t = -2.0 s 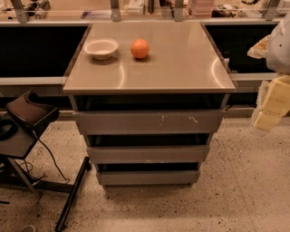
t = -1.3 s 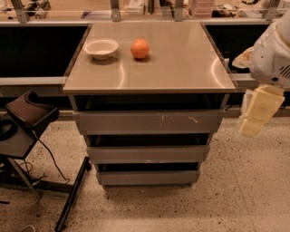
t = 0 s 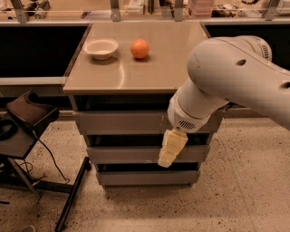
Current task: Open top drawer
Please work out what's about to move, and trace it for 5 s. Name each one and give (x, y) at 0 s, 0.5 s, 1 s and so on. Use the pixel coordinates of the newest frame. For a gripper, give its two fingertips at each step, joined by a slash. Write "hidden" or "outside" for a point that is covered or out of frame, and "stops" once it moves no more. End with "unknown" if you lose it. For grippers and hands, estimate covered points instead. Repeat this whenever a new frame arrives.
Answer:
robot gripper with yellow fingers: (171, 103)/(163, 165) (160, 109)/(153, 164) (156, 111)/(150, 161) (157, 110)/(151, 158) (157, 110)/(151, 155) (162, 109)/(155, 151) (164, 108)/(156, 147) (162, 109)/(154, 147) (161, 109)/(152, 147) (162, 112)/(155, 140) (163, 114)/(158, 132)

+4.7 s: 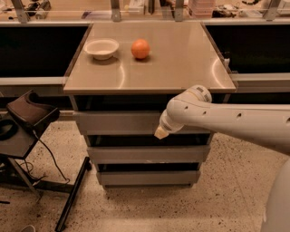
grey top drawer: (149, 113) (149, 114) (149, 114) (149, 114) (149, 115) (149, 116) (149, 117) (149, 118) (149, 119) (149, 121) (149, 122)
robot gripper with yellow fingers: (162, 113)/(157, 137) (163, 114)/(159, 129) (164, 114)/(160, 126) (164, 114)/(160, 125) (165, 114)/(160, 125) (165, 115)/(161, 126) (165, 116)/(161, 126) (166, 117)/(161, 128) (166, 118)/(161, 129) (167, 121)/(162, 132) (168, 122)/(162, 133)

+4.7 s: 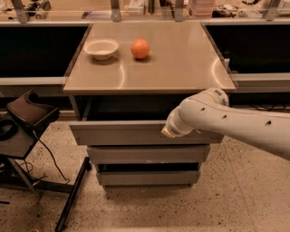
grey top drawer: (149, 121) (149, 122) (149, 124) (149, 125) (149, 127) (150, 128) (150, 130) (150, 132) (150, 135) stops
robot gripper with yellow fingers: (167, 121)/(162, 132) (168, 122)/(162, 134) (169, 124)/(162, 136) (169, 126)/(163, 139) (169, 128)/(163, 141) (169, 130)/(164, 144) (168, 134)/(164, 146) (168, 136)/(164, 148) (169, 140)/(164, 153) (169, 141)/(165, 155) (169, 142)/(165, 156)

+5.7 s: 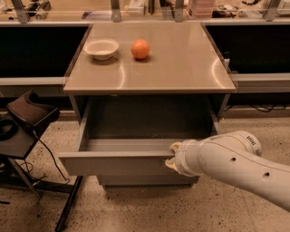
grey top drawer: (150, 140) (150, 142) (150, 145) (150, 145) (150, 146) (150, 148) (150, 149) (150, 150) stops
robot gripper with yellow fingers: (170, 148)/(166, 162) (170, 150)/(166, 164) (170, 154)/(165, 169) (170, 155)/(165, 169) (169, 156)/(165, 170) (169, 158)/(165, 173) (169, 160)/(164, 174) (169, 162)/(165, 176) (169, 162)/(165, 177) stops

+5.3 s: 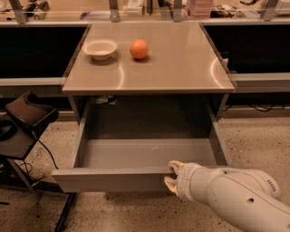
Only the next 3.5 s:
robot gripper with yellow fingers: (169, 164)/(165, 179) (170, 165)/(165, 180) (170, 166)/(165, 181) (170, 167)/(165, 182) (170, 168)/(166, 183) (170, 169)/(166, 184) (172, 166)/(164, 194) (174, 161)/(162, 209)

